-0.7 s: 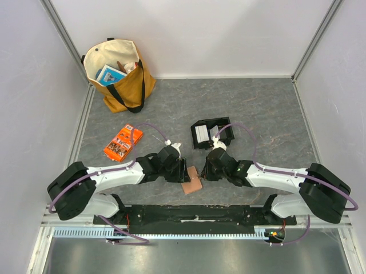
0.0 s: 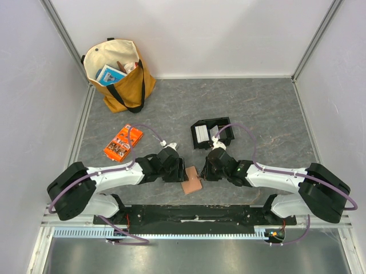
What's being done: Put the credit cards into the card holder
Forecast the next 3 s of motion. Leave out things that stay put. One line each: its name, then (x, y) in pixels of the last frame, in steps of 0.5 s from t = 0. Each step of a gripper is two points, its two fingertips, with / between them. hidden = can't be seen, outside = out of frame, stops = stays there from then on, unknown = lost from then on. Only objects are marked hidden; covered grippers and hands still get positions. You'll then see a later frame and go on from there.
robot's left gripper: (178, 179)/(187, 179) (184, 178)/(189, 177) (184, 178)/(190, 178) (185, 178)/(189, 178) (185, 178)/(189, 178) (185, 178)/(189, 178) (181, 177)/(189, 177)
robot's right gripper: (200, 176)/(200, 176) (199, 177)/(199, 177) (198, 176)/(198, 176) (197, 176)/(197, 176) (197, 177)/(197, 177) (197, 177)/(197, 177) (199, 165)/(199, 165)

